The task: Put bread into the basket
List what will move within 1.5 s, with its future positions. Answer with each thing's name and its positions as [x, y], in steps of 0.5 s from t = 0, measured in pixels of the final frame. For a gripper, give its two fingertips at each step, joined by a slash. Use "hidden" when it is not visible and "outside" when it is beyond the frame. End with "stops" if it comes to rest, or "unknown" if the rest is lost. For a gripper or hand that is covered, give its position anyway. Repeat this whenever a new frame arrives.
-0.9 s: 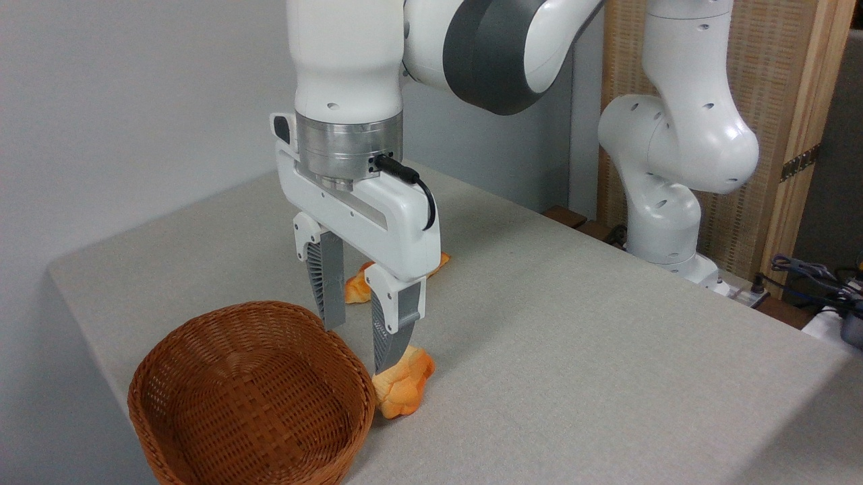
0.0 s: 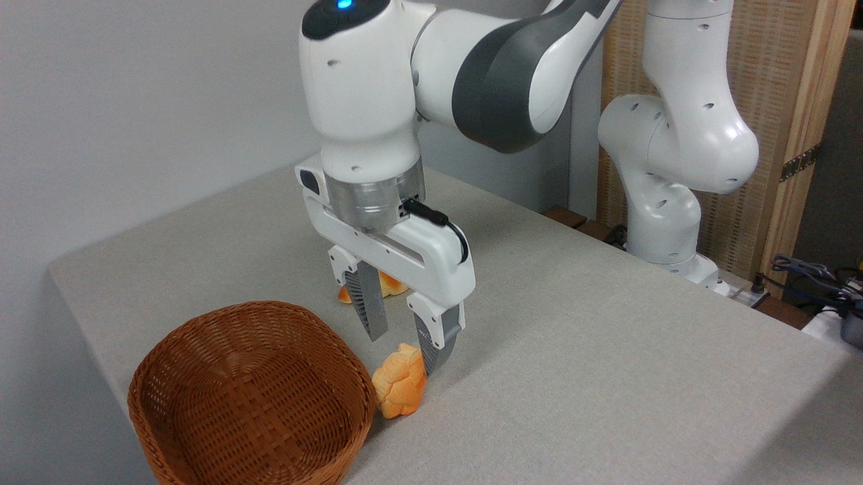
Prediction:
round orange bread roll: [402, 381] [402, 381] [402, 379] [381, 340]
robot gripper: [378, 338]/[431, 375] [376, 357]/[427, 392] [386, 362]/[414, 383] [367, 319]/[394, 345]

